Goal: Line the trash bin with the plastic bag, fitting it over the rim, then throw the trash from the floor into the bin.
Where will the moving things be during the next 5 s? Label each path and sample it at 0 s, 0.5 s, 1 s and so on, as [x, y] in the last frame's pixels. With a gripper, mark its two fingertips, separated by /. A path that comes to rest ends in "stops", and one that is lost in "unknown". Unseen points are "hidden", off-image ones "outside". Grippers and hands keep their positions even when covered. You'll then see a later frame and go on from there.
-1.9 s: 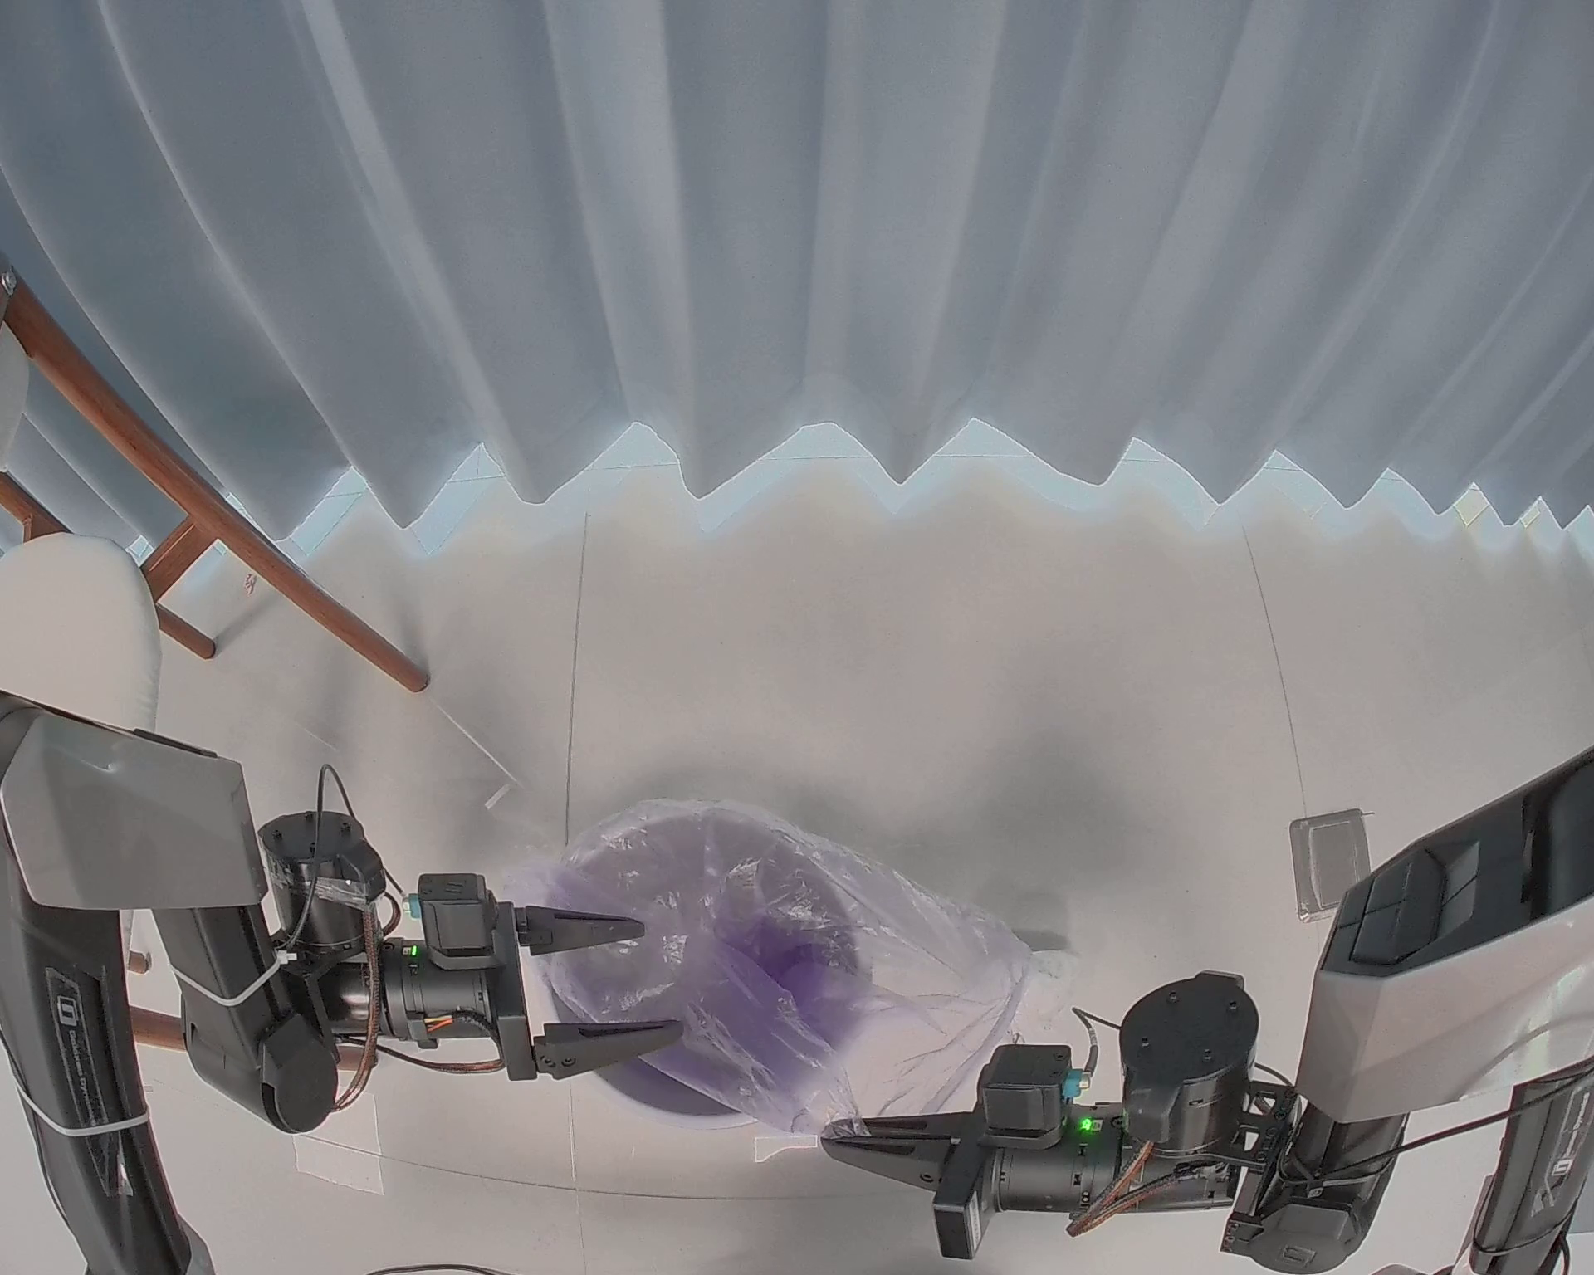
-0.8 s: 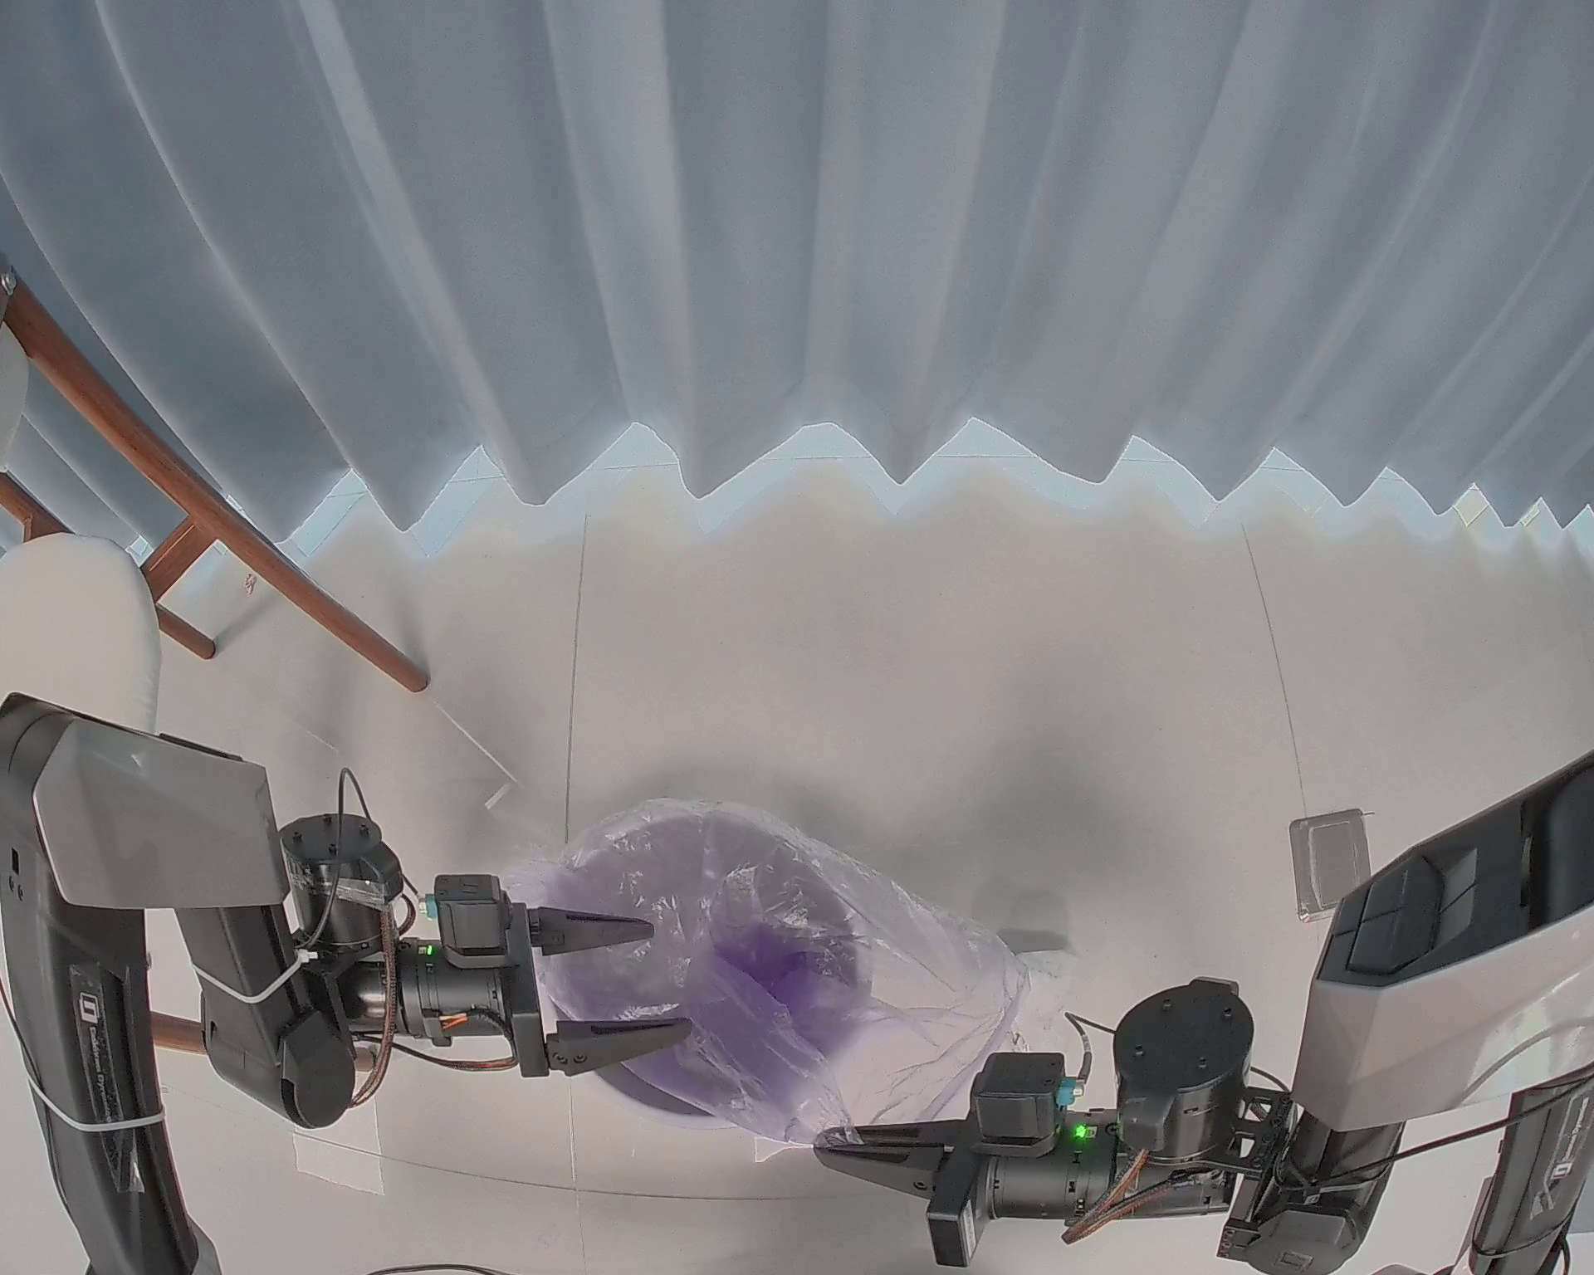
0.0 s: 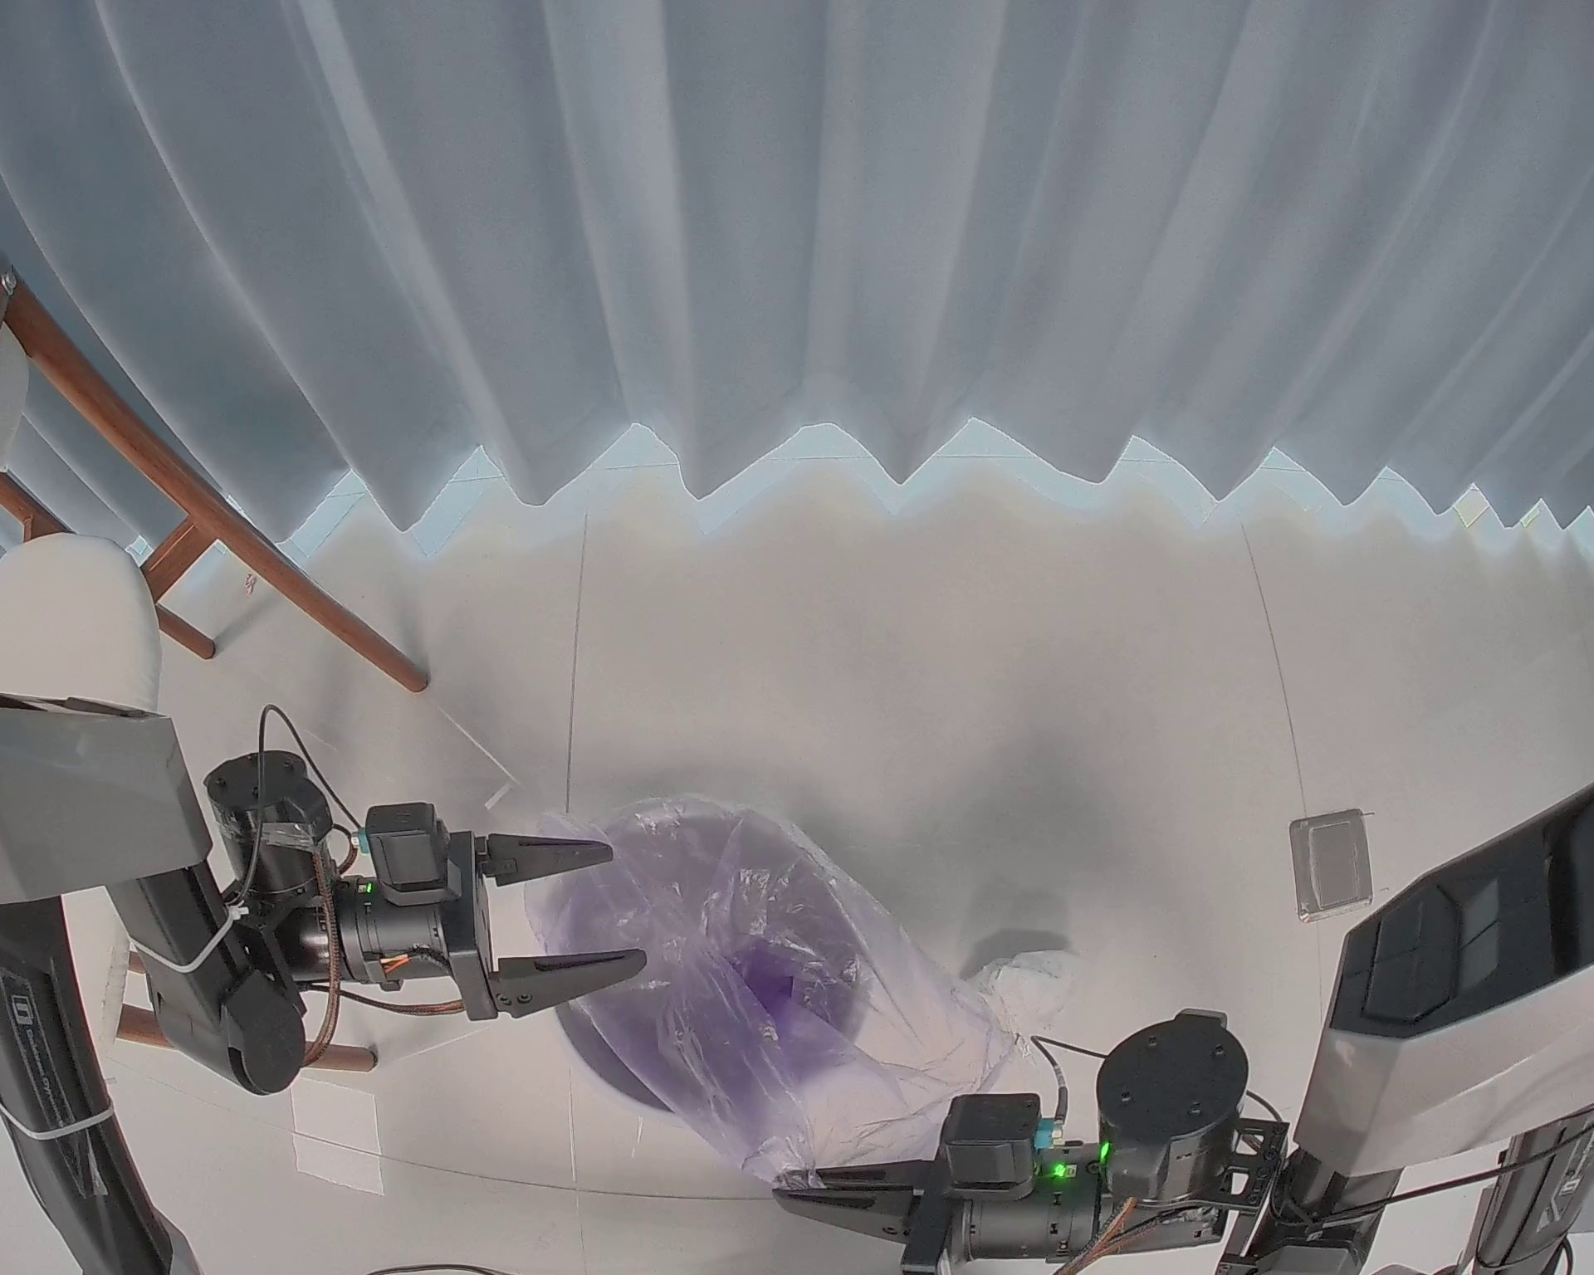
purple plastic bag: [767, 984] [760, 994] [760, 994] [757, 997] [755, 1000] [755, 1006] [756, 1011] [757, 1014] [751, 1006] [726, 1004] [723, 1006]
robot's left gripper: [606, 852]/[636, 957] [635, 885]/[663, 993] [580, 871]/[586, 918] [590, 877]/[654, 816] [578, 901]/[716, 857] [523, 997]/[694, 1014] [604, 980]/[764, 995] [668, 993]/[676, 994] [551, 1076]/[559, 1077] [469, 1099]/[476, 1100] [463, 1113]/[471, 1114]
robot's right gripper: [787, 1195]/[791, 1188] [775, 1220]/[778, 1212] [774, 1212]/[777, 1205] [752, 1210]/[756, 1203] [748, 1219]/[752, 1212] [749, 1226]/[753, 1219] [742, 1245]/[745, 1237] [745, 1245]/[749, 1238] [763, 1181]/[768, 1175] [724, 1184]/[730, 1180] [727, 1192]/[733, 1189]

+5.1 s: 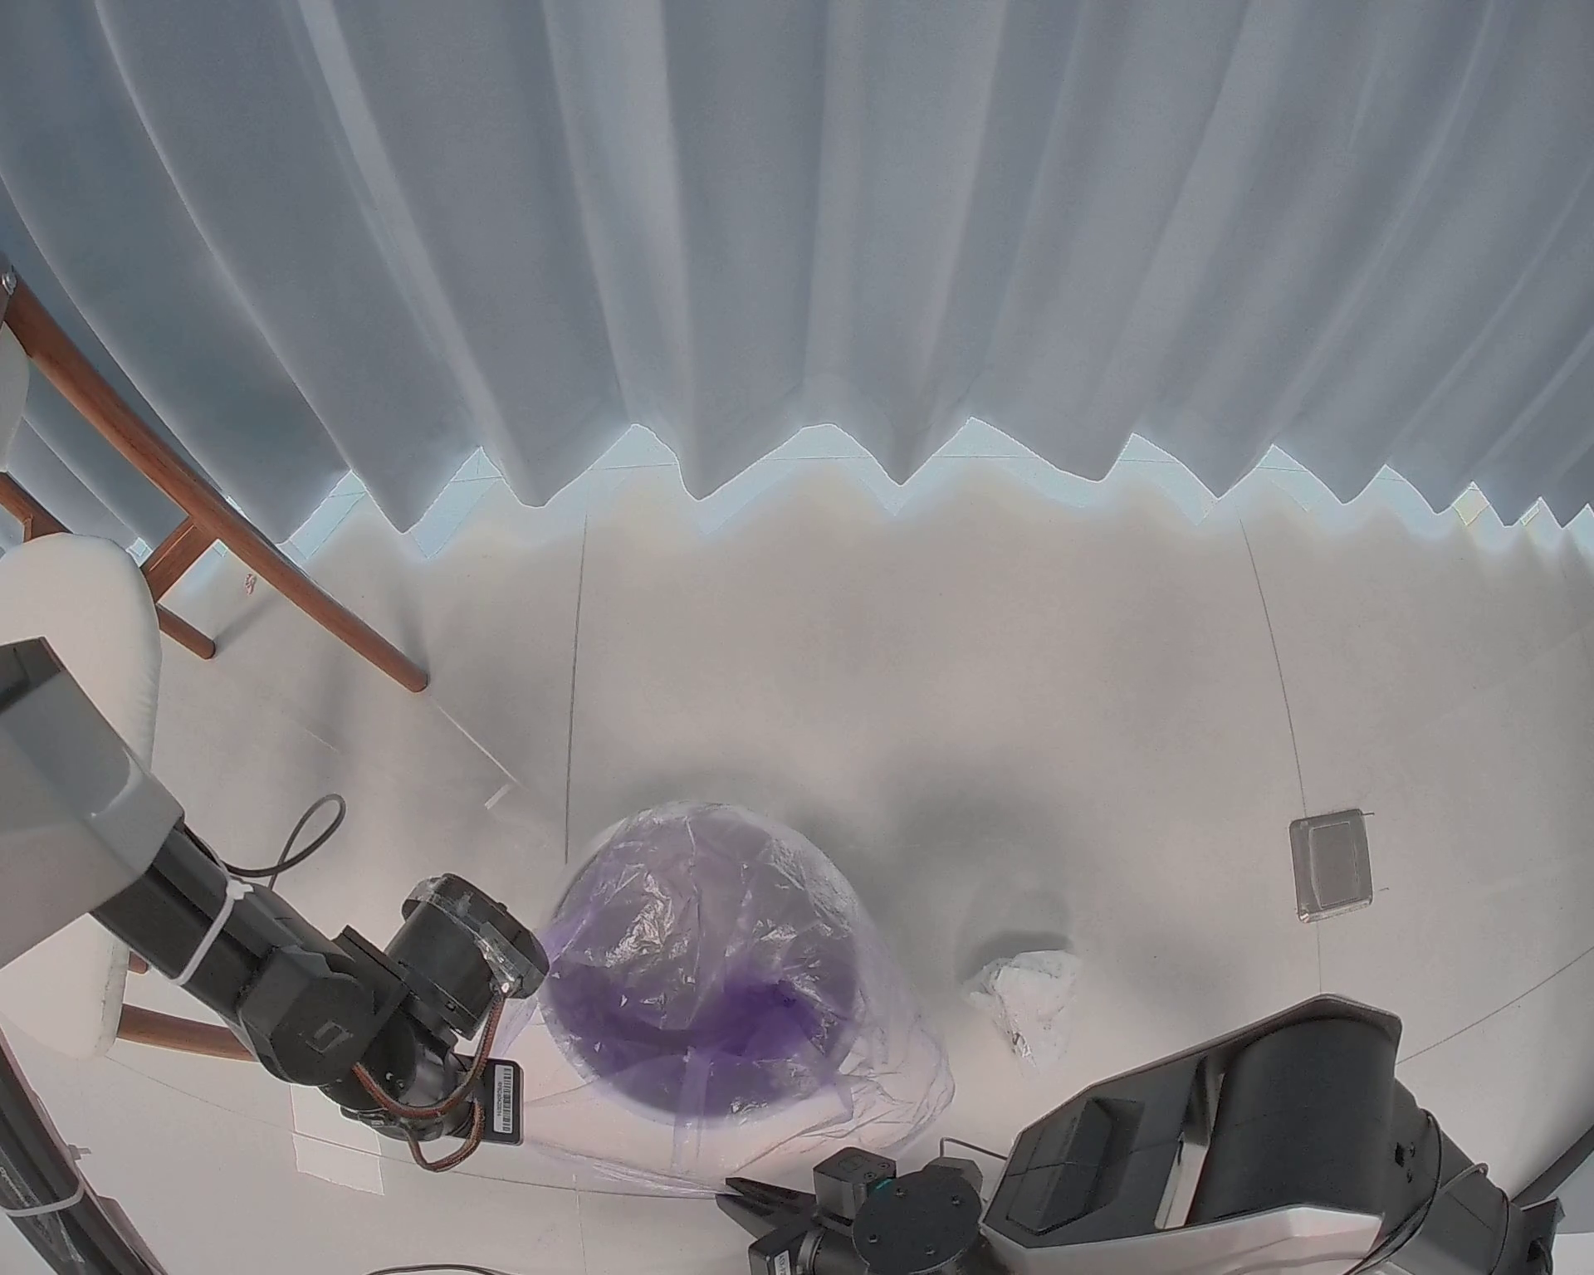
purple plastic bag: [722, 1006] [725, 1009] [722, 994] [712, 887] [715, 836] stops
round trash bin: [700, 969] [700, 974] [707, 956] [702, 844] [702, 788] [702, 778] stops
robot's left gripper: [461, 1111]/[469, 1112] [400, 1107]/[533, 1127] [387, 1023]/[512, 1046] [362, 907]/[473, 927] [464, 750]/[579, 718] [489, 904]/[601, 872] [478, 981]/[588, 949] [516, 967]/[568, 949] [542, 1003]/[548, 1002] [553, 990]/[558, 989] [509, 1022]/[602, 1003]
robot's right gripper: [727, 1195]/[739, 1189] [660, 1243]/[777, 1189] [621, 1221]/[748, 1158] [695, 1065]/[817, 1034] [1008, 741]/[1083, 788] [1092, 727]/[1154, 777] [1057, 826]/[1127, 862] [1049, 845]/[1121, 880] [1042, 863]/[1115, 895] [1028, 889]/[1104, 918] [1027, 891]/[1102, 921]

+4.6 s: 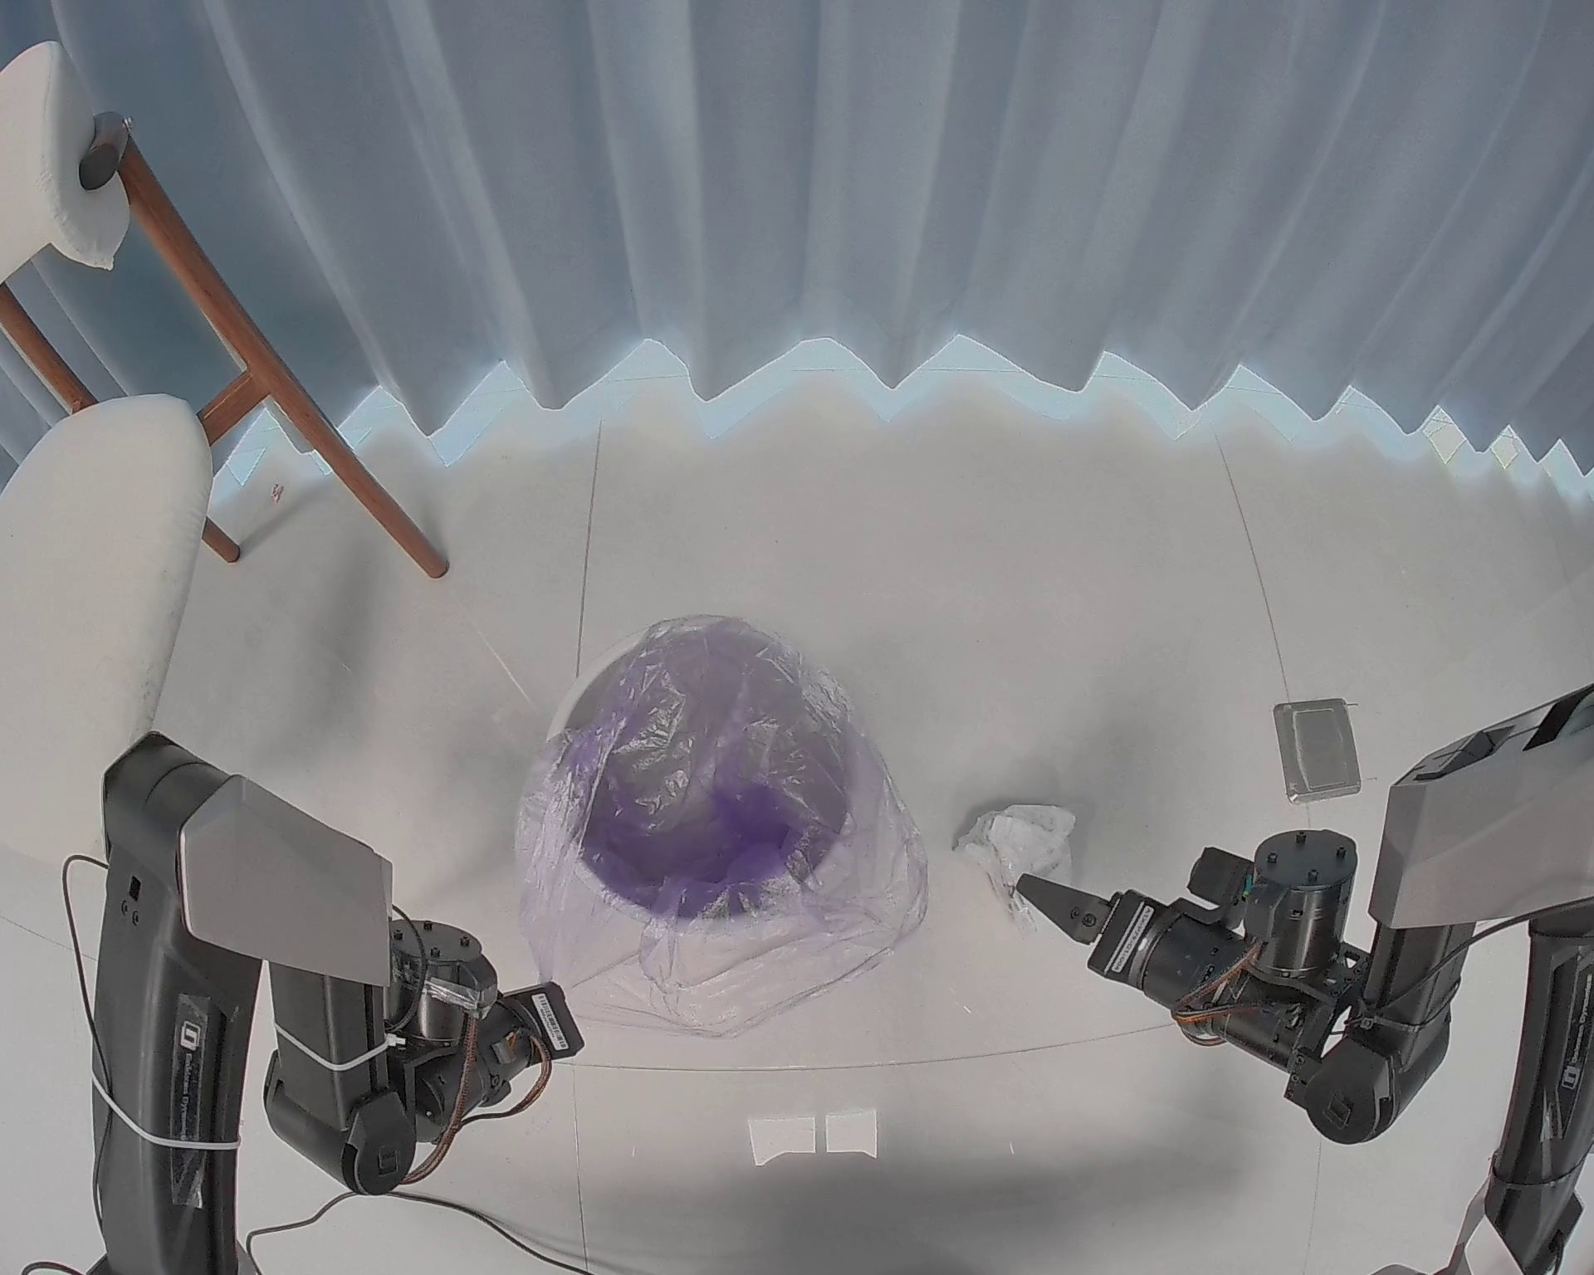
purple plastic bag: [715, 827] [716, 828] [717, 829] [717, 829] [717, 829] [717, 829] [717, 829] [715, 828] [712, 826] [704, 813] [698, 798]
robot's left gripper: [554, 994]/[558, 993] [501, 1029]/[602, 1010] [484, 949]/[594, 941] [445, 620]/[520, 553] [430, 636]/[517, 562] [459, 625]/[597, 662] [492, 701]/[610, 757] [499, 688]/[611, 746] [512, 708]/[590, 751] [498, 688]/[503, 691] [495, 676]/[500, 677]

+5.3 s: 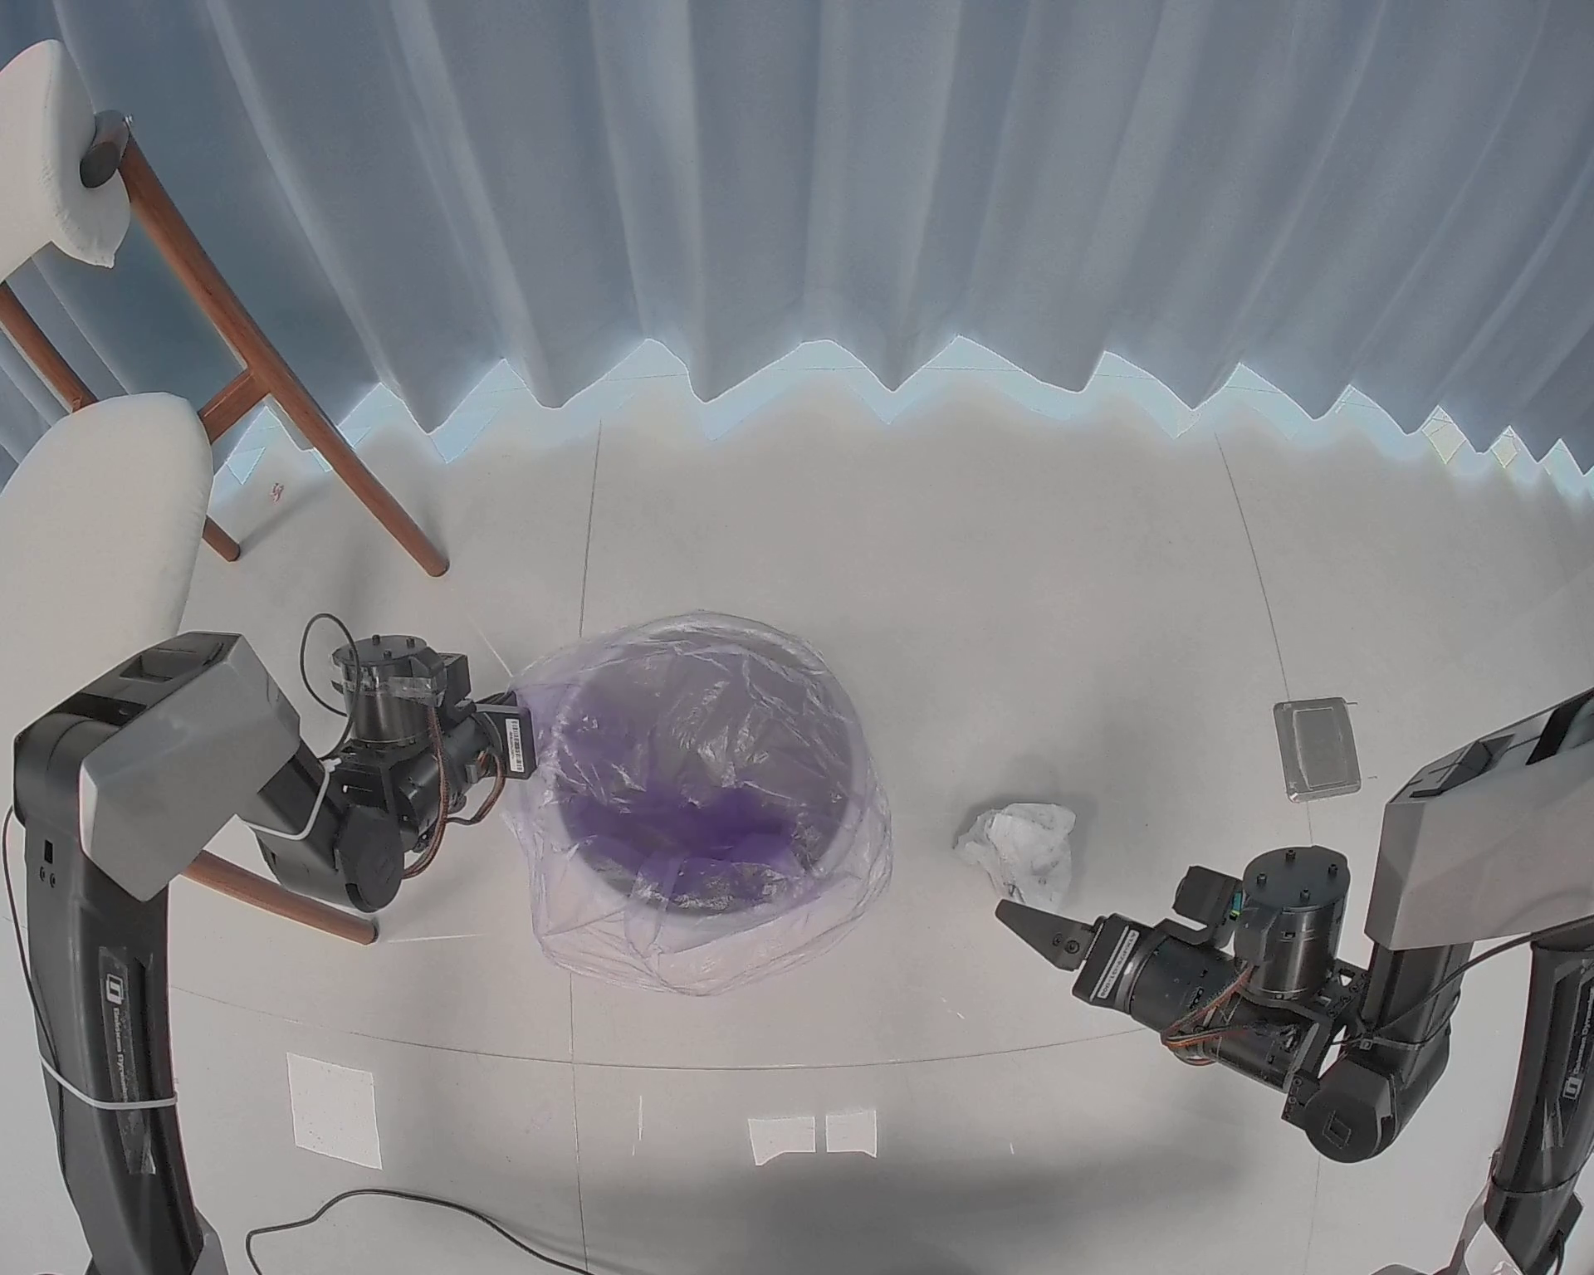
purple plastic bag: [702, 799] [712, 799] [710, 799] [716, 797] [713, 797] [716, 809] [737, 831] [757, 860] [775, 928] [784, 972] [783, 972]
round trash bin: [705, 774] [710, 774] [710, 774] [710, 774] [710, 774] [717, 786] [742, 809] [765, 840] [782, 908] [789, 952] [790, 956]
robot's left gripper: [505, 699]/[509, 699] [528, 710]/[532, 708] [525, 708]/[528, 704] [533, 736]/[546, 713] [485, 707]/[519, 629] [388, 559]/[425, 477] [260, 453]/[267, 357] [182, 442]/[196, 358] [158, 394]/[167, 305] [192, 391]/[192, 304] [224, 422]/[226, 351]
robot's right gripper: [1008, 916]/[1086, 941] [1005, 921]/[1084, 945] [1004, 923]/[1083, 946] [1002, 927]/[1081, 950] [1001, 932]/[1080, 955] [1001, 937]/[1084, 955] [965, 922]/[1063, 899] [906, 919]/[1017, 863] [870, 888]/[983, 826] [833, 927]/[944, 859] [849, 924]/[875, 908]

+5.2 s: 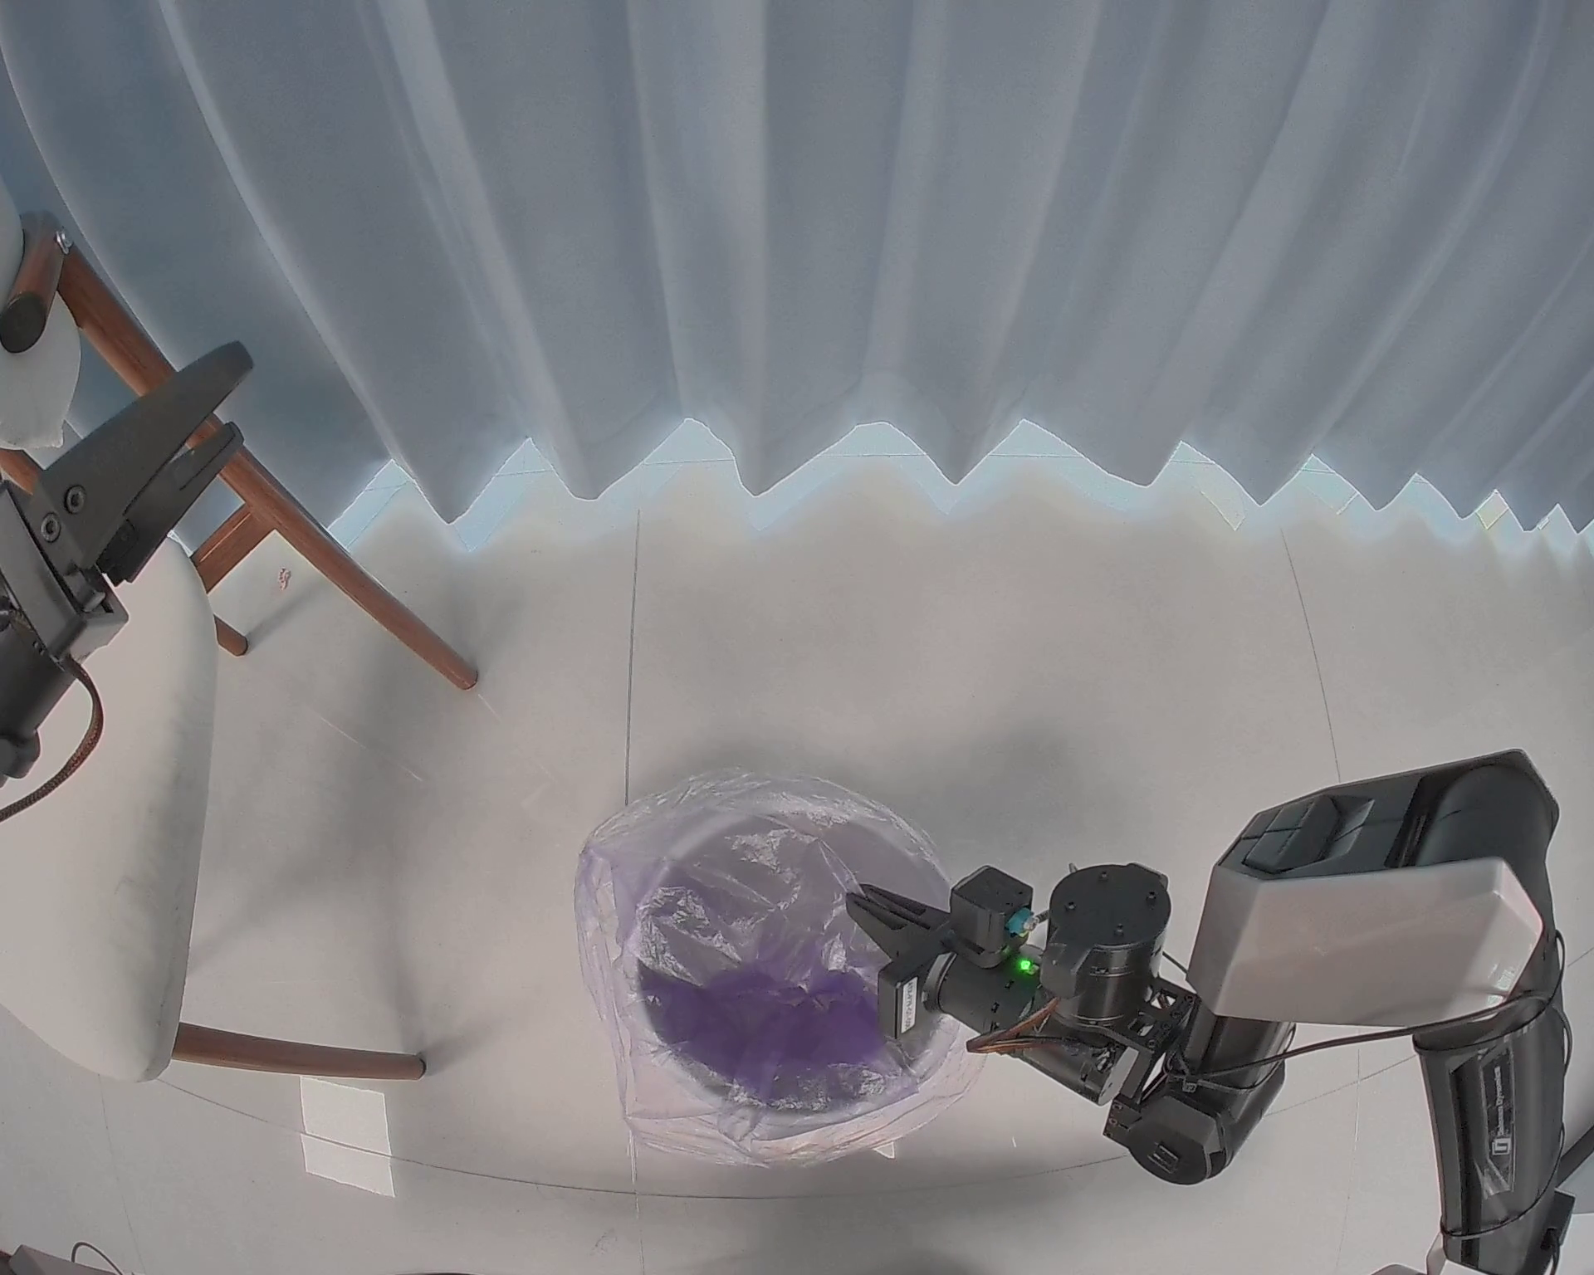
purple plastic bag: [782, 969] [798, 954] [800, 938] [793, 920] [786, 903] [785, 861] [786, 815] [787, 777] stops
round trash bin: [790, 956] [793, 958] [793, 943] [790, 916] [788, 889] [787, 845] [787, 796] [787, 757] stops
robot's left gripper: [229, 428]/[231, 359] [239, 435]/[240, 368] [252, 445]/[254, 385] [260, 442]/[263, 381] [305, 437]/[325, 365] [307, 440]/[326, 366] [305, 444]/[315, 375] [325, 466]/[333, 403] [340, 481]/[349, 422] [356, 494]/[364, 440] [363, 501]/[370, 450]
robot's right gripper: [858, 901]/[864, 897] [905, 832]/[912, 829] [916, 800]/[922, 797] [864, 823]/[958, 819] [865, 849]/[950, 877] [948, 795]/[1026, 832] [943, 820]/[1020, 841] [942, 715]/[993, 766] [939, 723]/[988, 775] [944, 723]/[978, 762] [966, 733]/[969, 736]

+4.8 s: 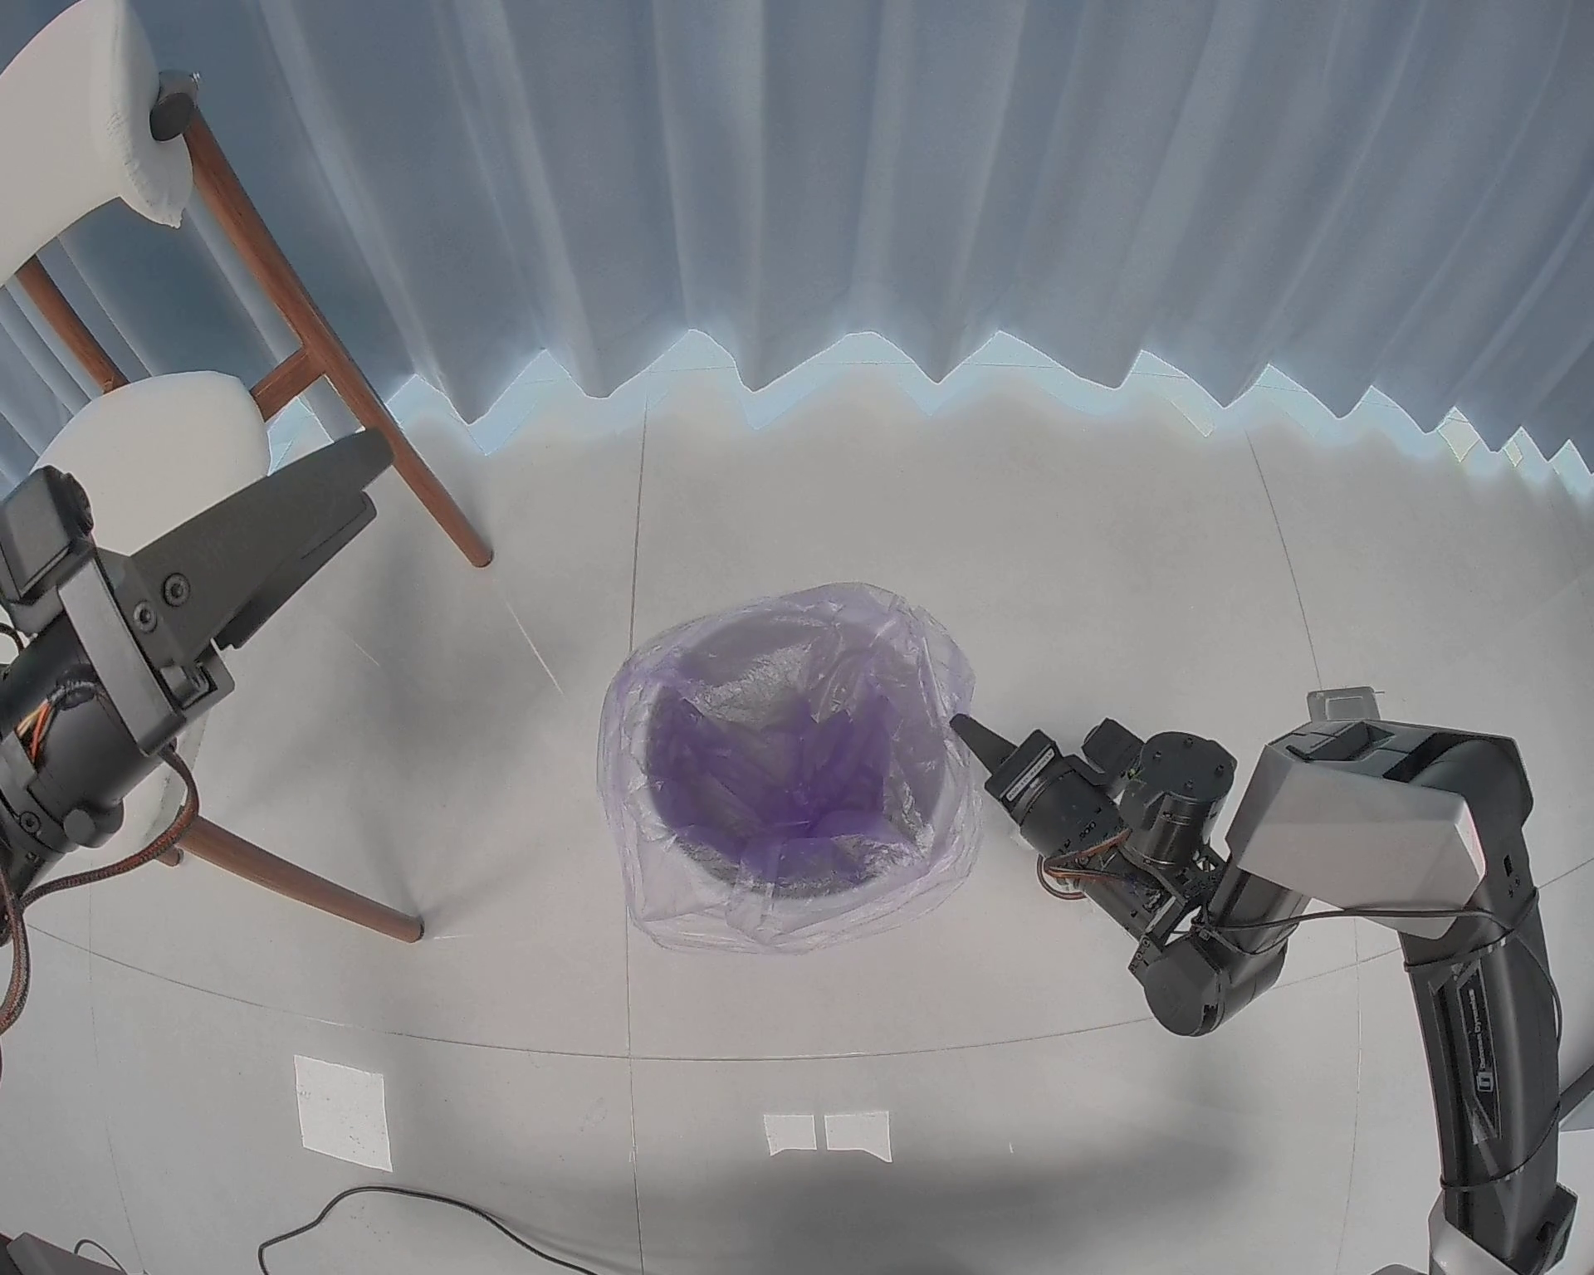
purple plastic bag: [787, 769] [790, 769] [737, 787] [732, 777] [737, 784] [742, 792] stops
round trash bin: [794, 755] [797, 755] [737, 777] stops
robot's left gripper: [360, 499]/[368, 447] [366, 506]/[374, 456] [370, 509]/[377, 461] [377, 512]/[385, 468] [384, 522]/[391, 481] [390, 530]/[400, 497] [388, 524]/[393, 491] [386, 519]/[386, 487] [387, 520]/[386, 488] [386, 511]/[384, 472] [389, 515]/[391, 468]
robot's right gripper: [963, 735]/[965, 738] [961, 733]/[964, 737] [907, 760]/[911, 762] [900, 720]/[904, 722] [930, 716]/[934, 719] [921, 739]/[925, 742] [923, 771]/[926, 773] [921, 772]/[925, 774] [897, 758]/[948, 798] [943, 742]/[992, 793] [939, 738]/[1003, 785]

